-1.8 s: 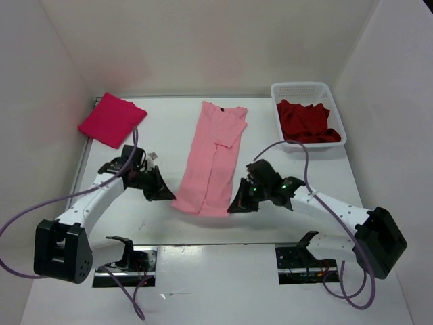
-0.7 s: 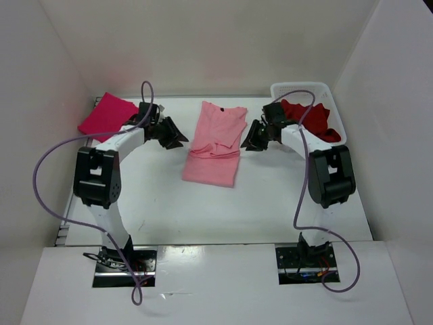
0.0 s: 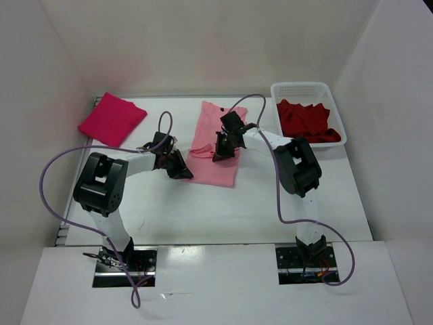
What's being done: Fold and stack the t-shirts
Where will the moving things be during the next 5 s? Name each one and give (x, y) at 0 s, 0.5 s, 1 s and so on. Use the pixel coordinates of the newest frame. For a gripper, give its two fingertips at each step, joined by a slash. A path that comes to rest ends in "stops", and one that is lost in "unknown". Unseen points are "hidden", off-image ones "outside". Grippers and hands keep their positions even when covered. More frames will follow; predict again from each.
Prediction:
light pink t-shirt: (216, 146) (214, 148) (214, 148) (214, 148) (214, 152) (215, 171) (216, 166) (219, 162) (220, 160) (225, 151) (131, 119)
robot's left gripper: (192, 177)/(192, 177) (187, 179)/(193, 175) (179, 188)/(185, 184) (184, 185)/(185, 184) (182, 188)/(182, 188) (178, 181)/(178, 181) (197, 144)/(197, 144) (188, 140)/(200, 132) (200, 159)/(207, 155) (212, 142)/(212, 142) (111, 116)/(118, 100)
robot's right gripper: (214, 160)/(214, 160) (223, 145)/(223, 145) (235, 184)/(239, 186) (231, 188)/(235, 190) (233, 194)/(233, 194) (236, 193)/(236, 193) (243, 156)/(243, 156) (243, 146)/(250, 150) (244, 162)/(245, 163) (245, 161)/(247, 162) (243, 166)/(246, 168)

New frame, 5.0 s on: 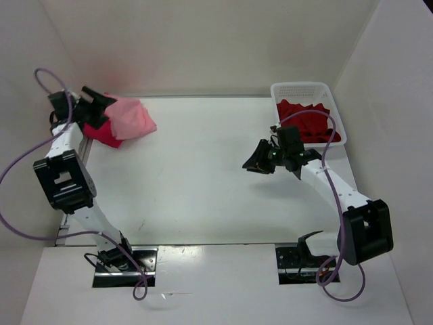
dark red t-shirt: (306, 123) (306, 123) (306, 123) (306, 123) (301, 109) (271, 98) (203, 157) (175, 181) (180, 179) (191, 175) (193, 173)
robot's left gripper: (111, 116)/(118, 101) (120, 141)/(127, 125) (187, 177)/(194, 173) (196, 179)/(204, 176) (201, 169)/(209, 166) (171, 147)/(177, 140) (144, 146)/(151, 137) (144, 169)/(156, 160) (171, 190)/(171, 190) (168, 149)/(168, 149) (151, 180)/(160, 174)
robot's right gripper: (243, 166)/(247, 168) (245, 141)/(255, 147) (304, 114)/(307, 117) (302, 120)/(303, 120) (316, 92)/(316, 92) (255, 50)/(255, 50) (236, 129)/(243, 133) (214, 198)/(222, 199) (216, 200)/(216, 200) (255, 157)/(255, 157) (252, 130)/(252, 130)

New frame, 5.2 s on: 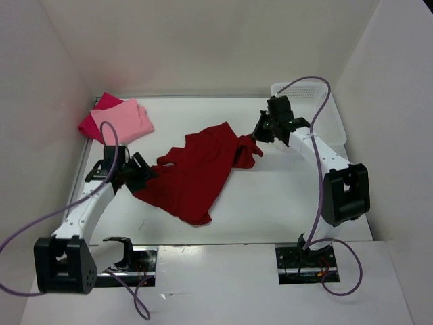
dark red t-shirt: (194, 171) (195, 172) (195, 173) (195, 174) (205, 184) (229, 202) (228, 201) (206, 124) (205, 122) (219, 177) (219, 178)
robot's left gripper: (147, 184)/(157, 175) (148, 185)/(157, 175) (180, 140)/(195, 135) (195, 138)/(195, 138) (247, 176)/(247, 177) (221, 167)/(222, 167) (188, 183)/(199, 181) (191, 147)/(191, 147) (122, 84)/(129, 81) (138, 159)/(147, 149) (144, 173)/(152, 163)
robot's right gripper: (251, 137)/(251, 137) (235, 127)/(248, 130) (217, 199)/(229, 200) (218, 193)/(219, 193) (251, 165)/(261, 171) (252, 172)/(265, 180) (260, 173)/(260, 173) (254, 134)/(254, 134) (263, 109)/(266, 112) (239, 157)/(239, 157) (186, 180)/(194, 178)

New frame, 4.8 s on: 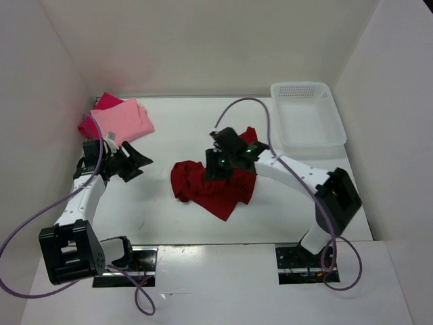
dark red t-shirt: (219, 178) (219, 178) (219, 178) (219, 178) (219, 178) (219, 178) (219, 178) (220, 179) (220, 179) (214, 175) (191, 152)
robot's left gripper: (143, 170)/(151, 161) (145, 177)/(154, 167) (146, 178)/(155, 168) (147, 179)/(156, 170) (148, 180)/(156, 170) (146, 174)/(155, 164) (145, 173)/(153, 163) (144, 173)/(152, 163) (145, 174)/(153, 164) (141, 172)/(149, 161) (125, 160)/(129, 147)
robot's right gripper: (206, 179)/(212, 178) (178, 170)/(187, 168) (181, 167)/(191, 164) (167, 164)/(173, 162) (172, 170)/(177, 168) (167, 172)/(173, 169) (177, 175)/(183, 173) (174, 177)/(181, 174) (168, 174)/(174, 172) (170, 171)/(170, 171) (194, 50)/(194, 50)

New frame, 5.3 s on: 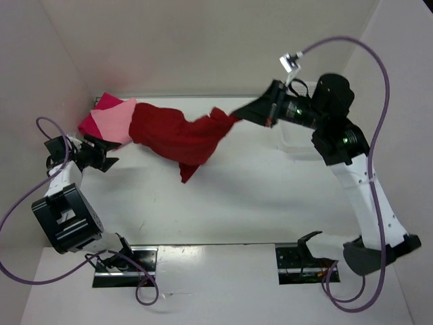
dark red t-shirt: (181, 136) (191, 169) (193, 174) (193, 174) (191, 163) (144, 123) (130, 109) (153, 121) (175, 147) (191, 165) (198, 148)
robot's left gripper: (118, 157)/(120, 144) (142, 165)/(150, 154) (136, 152)/(147, 145) (134, 152)/(140, 149) (142, 146)/(142, 146) (59, 37)/(59, 37) (144, 58)/(144, 58) (154, 28)/(154, 28) (158, 41)/(158, 41) (155, 71)/(155, 71) (111, 62)/(111, 62)
robot's right gripper: (232, 110)/(232, 110) (262, 181)/(262, 181) (262, 178)/(262, 178) (260, 179)/(260, 179) (253, 160)/(253, 160) (246, 25)/(246, 25) (218, 106)/(218, 106) (204, 136)/(219, 137) (219, 171)/(235, 175) (231, 181)/(242, 185) (230, 145)/(230, 145)

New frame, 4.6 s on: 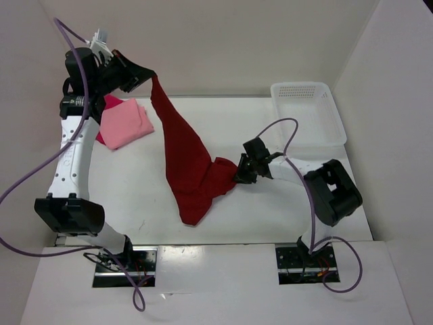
dark red t-shirt: (191, 165) (200, 142) (190, 136) (182, 137) (192, 147) (200, 165) (200, 171) stops
robot's left gripper: (153, 71)/(153, 71) (103, 56)/(103, 56) (80, 40)/(80, 40) (88, 31)/(88, 31) (124, 36)/(124, 36) (206, 153)/(213, 150) (180, 129)/(188, 124) (156, 144)/(163, 137) (150, 140)/(157, 136) (153, 137)/(153, 137) (147, 138)/(147, 138)
robot's right gripper: (233, 180)/(236, 181) (242, 131)/(242, 131) (271, 100)/(271, 100) (215, 63)/(215, 63) (223, 51)/(223, 51) (248, 103)/(254, 107) (237, 155)/(237, 155) (231, 170)/(237, 171) (229, 174)/(237, 176) (225, 175)/(237, 179) (226, 157)/(226, 157)

